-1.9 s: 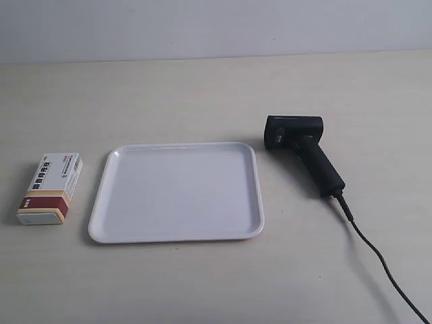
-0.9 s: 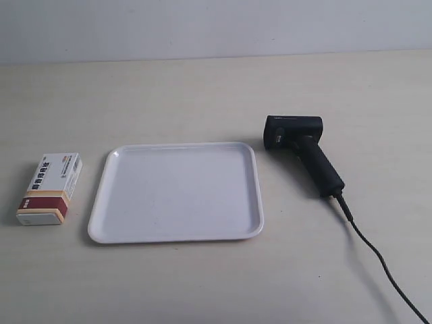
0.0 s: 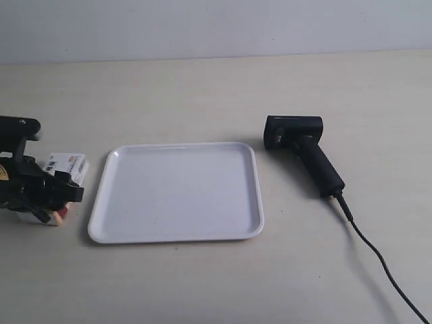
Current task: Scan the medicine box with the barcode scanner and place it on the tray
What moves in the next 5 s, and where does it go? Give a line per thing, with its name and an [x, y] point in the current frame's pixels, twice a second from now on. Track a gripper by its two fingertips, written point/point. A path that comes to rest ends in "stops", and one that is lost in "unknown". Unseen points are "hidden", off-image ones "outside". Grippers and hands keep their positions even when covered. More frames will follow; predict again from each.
white and red medicine box: [55, 188] [95, 90] [164, 143] [165, 147] [163, 155] [163, 155] [167, 171] [166, 175] stops
black barcode scanner: [305, 151] [305, 151] [305, 151] [305, 151] [306, 150] [333, 144] [333, 142] [315, 157] [309, 154] stops
robot's left gripper: [41, 187]/[77, 192] [85, 88]/[112, 113] [157, 132]/[167, 162] [158, 137]/[168, 166] [157, 145]/[167, 173] [157, 144]/[166, 173] [165, 158]/[168, 191] [164, 163]/[170, 193] [163, 163]/[172, 199] [146, 116]/[171, 164] [125, 84]/[130, 88]
robot's right gripper: outside outside [386, 140]/[398, 142] [288, 148]/[337, 140] [289, 148]/[320, 138] [315, 148]/[345, 127] [314, 145]/[344, 124] [299, 155]/[330, 141] [293, 154]/[324, 144] [290, 144]/[340, 129] [361, 47]/[383, 43]

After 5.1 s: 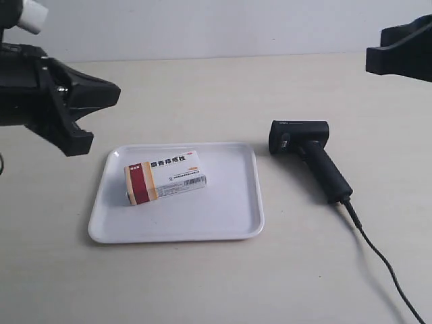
robot's left gripper: [116, 91]/[117, 92] [26, 148]/[27, 149] outside outside stops
robot's right gripper: [384, 36]/[389, 36] outside outside outside outside outside outside outside outside outside outside

